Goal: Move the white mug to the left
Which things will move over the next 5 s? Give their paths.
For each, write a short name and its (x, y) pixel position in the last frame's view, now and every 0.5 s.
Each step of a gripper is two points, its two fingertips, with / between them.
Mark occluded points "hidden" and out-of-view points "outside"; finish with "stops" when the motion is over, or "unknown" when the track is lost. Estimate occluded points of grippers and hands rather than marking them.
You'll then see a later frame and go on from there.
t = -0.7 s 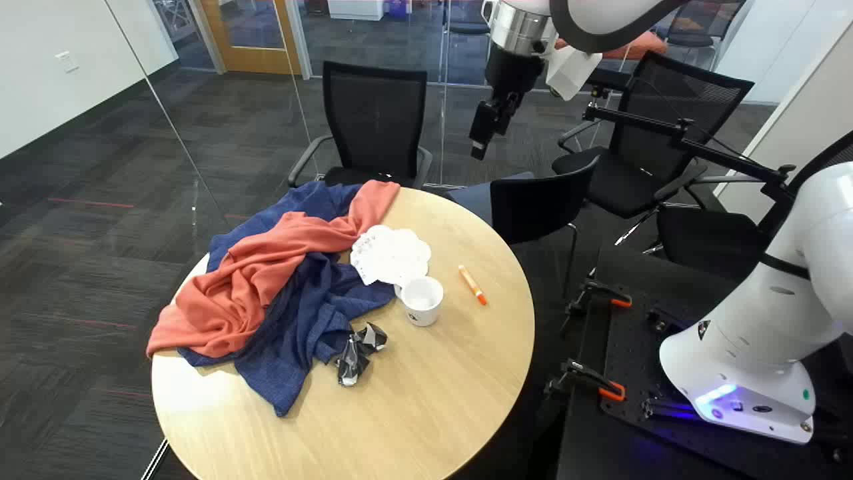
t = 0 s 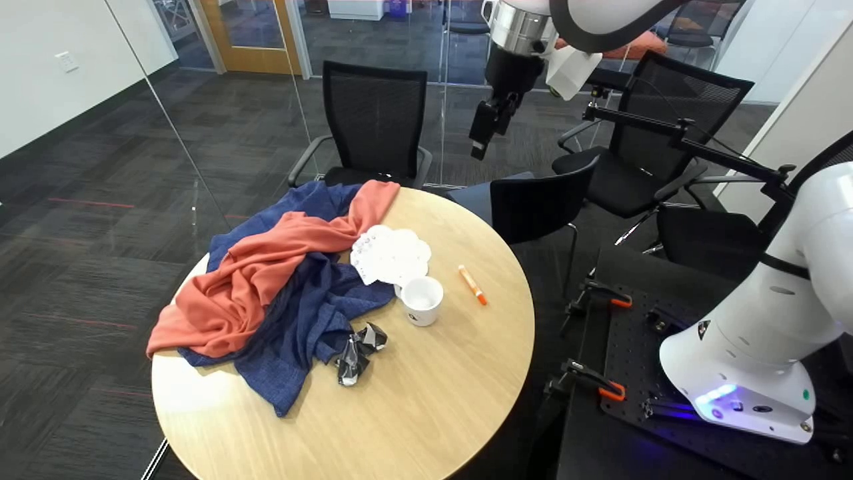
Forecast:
gripper: (497, 133)/(477, 156) (490, 156)/(471, 181) (473, 195)/(456, 220) (463, 230)/(445, 256) (456, 248)/(438, 275) (457, 249)/(438, 275) (452, 257)/(431, 281) (449, 264)/(427, 287) (446, 267)/(425, 290) (446, 271)/(427, 292) (437, 281)/(431, 288)

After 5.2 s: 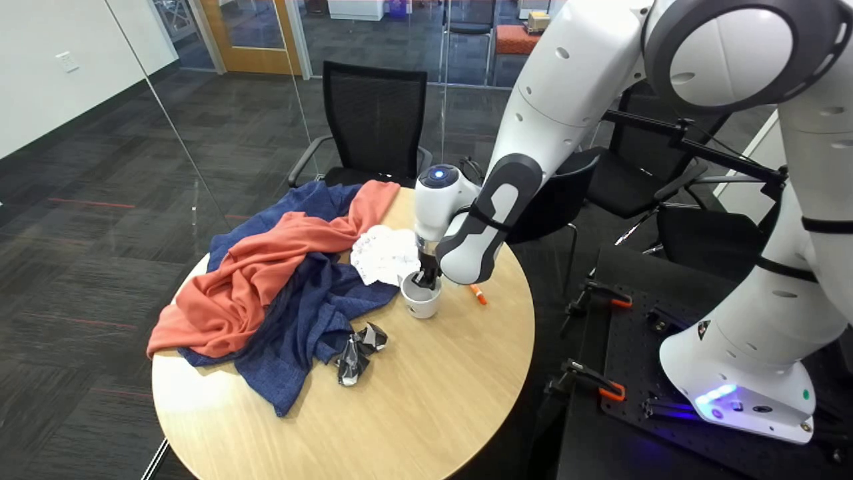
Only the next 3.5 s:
white mug: (420, 295) (421, 301) (428, 324) (427, 353) (416, 364) (405, 375) (396, 385) (396, 385)
gripper: (434, 283)/(431, 286) (435, 287)/(432, 291) (440, 306)/(438, 310) (434, 333)/(433, 338) (421, 358)/(421, 363) (403, 362)/(403, 367) (399, 363)/(399, 368) (391, 349)/(389, 374)

